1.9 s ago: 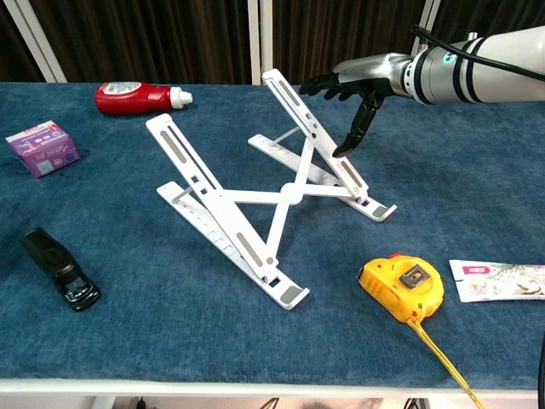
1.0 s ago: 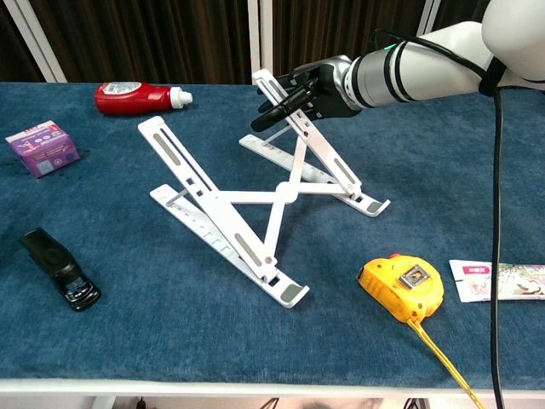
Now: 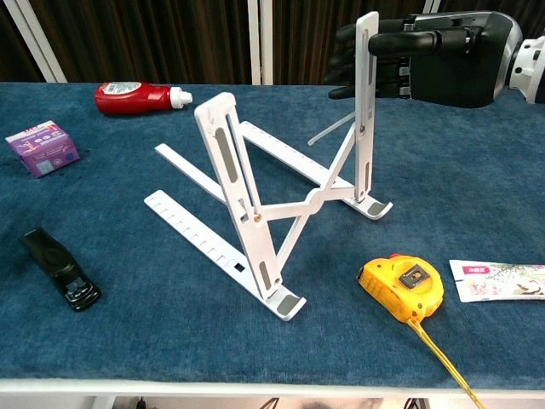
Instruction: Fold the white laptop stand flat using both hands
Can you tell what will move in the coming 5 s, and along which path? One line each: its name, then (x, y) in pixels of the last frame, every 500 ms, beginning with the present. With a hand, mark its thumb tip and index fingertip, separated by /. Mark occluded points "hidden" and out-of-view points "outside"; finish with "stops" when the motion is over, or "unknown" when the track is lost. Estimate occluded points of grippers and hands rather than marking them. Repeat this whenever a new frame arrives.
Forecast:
white laptop stand: (272, 184) (274, 190) (275, 195) (276, 195) (277, 194) (277, 193) (276, 193) (268, 190) (269, 192) (283, 208) (285, 213)
left robot hand: outside outside outside (62, 226)/(129, 83) (120, 212)/(185, 38) (119, 162)/(164, 11) (134, 170)/(192, 0) (187, 234)/(245, 67) (192, 275)/(256, 118) (189, 280)/(269, 160) (177, 255)/(259, 164)
right robot hand: (371, 45)/(337, 34) (364, 89)/(339, 84) (364, 108)/(334, 106) (384, 79)/(334, 70) (390, 77)/(340, 66) (385, 85)/(337, 73) (384, 89)/(336, 78) (381, 90)/(336, 78) (380, 93)/(334, 80) (377, 93)/(334, 80) (374, 107)/(335, 86)

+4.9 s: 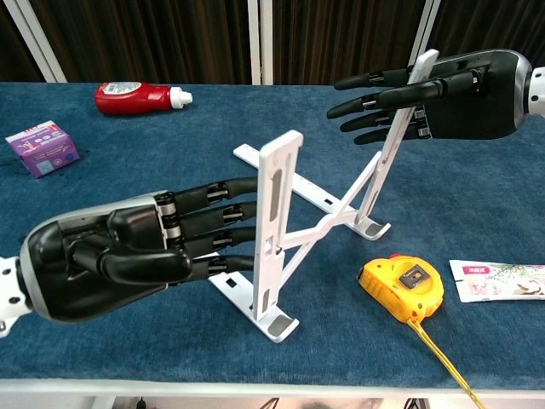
white laptop stand: (285, 213) (282, 211) (272, 201) (269, 214) (269, 218) (269, 218) (270, 218) (272, 225) (272, 231) stops
left robot hand: (188, 268)/(275, 183) (134, 204)/(196, 89) (82, 184)/(121, 47) (86, 195)/(137, 72) (140, 203)/(205, 118) (160, 216)/(218, 133) (175, 223)/(227, 143) (185, 226)/(236, 146) (200, 225)/(250, 144) (212, 216)/(258, 133) (174, 180)/(207, 86)
right robot hand: (378, 101)/(336, 85) (360, 135)/(333, 87) (306, 122)/(304, 67) (327, 104)/(324, 27) (393, 140)/(354, 87) (381, 173)/(356, 135) (368, 190)/(348, 160) (354, 197)/(331, 168) (336, 208)/(312, 178) (321, 215)/(295, 180) (325, 217)/(265, 176)

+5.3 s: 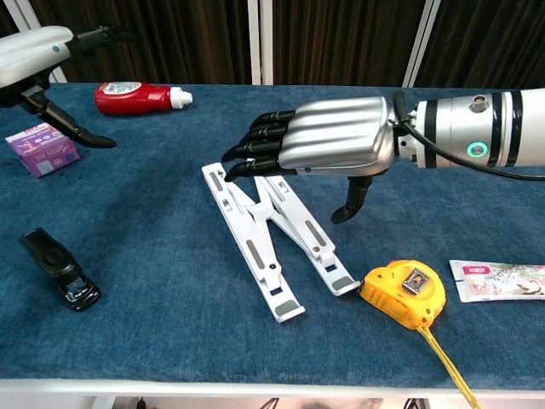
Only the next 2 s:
white laptop stand: (272, 232) (272, 232) (266, 228) (267, 220) (267, 220)
left robot hand: (114, 145)/(135, 37) (87, 153)/(98, 42) (78, 150)/(87, 41) (65, 143)/(74, 31) outside
right robot hand: (334, 220)/(227, 178) (326, 233)/(220, 221) (309, 232)/(225, 234) (294, 220)/(215, 205) (431, 129)/(373, 21)

